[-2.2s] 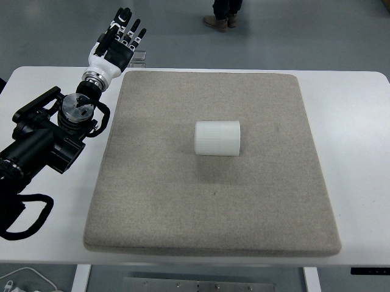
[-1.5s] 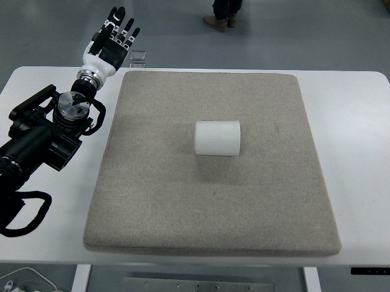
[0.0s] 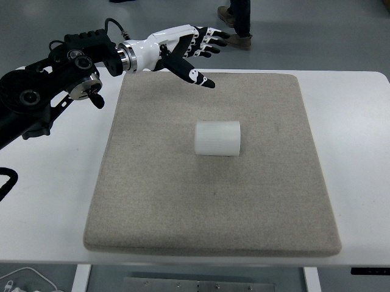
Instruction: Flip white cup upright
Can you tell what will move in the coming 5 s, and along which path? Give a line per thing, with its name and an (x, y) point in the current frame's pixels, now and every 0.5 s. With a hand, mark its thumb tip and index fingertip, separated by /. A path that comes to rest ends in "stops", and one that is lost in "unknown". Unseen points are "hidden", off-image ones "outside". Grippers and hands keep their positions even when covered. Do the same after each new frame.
white cup: (218, 138) (218, 138) (218, 138) (218, 138) (217, 139) (216, 142) (215, 142) (213, 117) (212, 92) (208, 71) (193, 75)
black and white robot hand: (214, 86)/(229, 36) (206, 113)/(229, 70) (202, 134)/(231, 95) (207, 143)/(236, 106) (215, 154)/(243, 119) (220, 159)/(246, 127) (220, 162)/(244, 134) (219, 132)/(239, 102) (219, 101)/(234, 70) (216, 76)/(227, 43) (199, 80)/(207, 46)

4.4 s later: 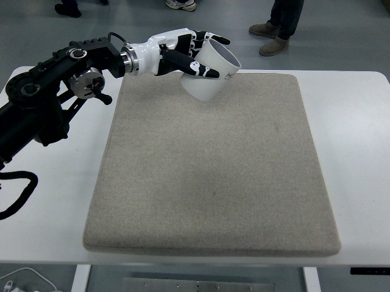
white cup: (210, 70) (196, 74) (181, 79) (166, 83) (175, 92) (183, 100) (182, 103) (178, 105) stops
black and white robot hand: (218, 75)/(230, 43) (202, 79)/(210, 46) (185, 84)/(191, 49) (169, 88)/(171, 52) (179, 97)/(180, 62) (190, 106)/(188, 72) (191, 107)/(188, 72) (190, 106)/(185, 68) (185, 92)/(177, 54) (178, 72)/(166, 36) (171, 53)/(155, 18)

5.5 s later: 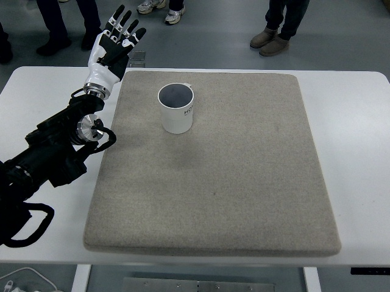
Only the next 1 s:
black and white robot hand: (145, 30)/(123, 6) (142, 32)/(126, 19) (139, 34)/(128, 31)

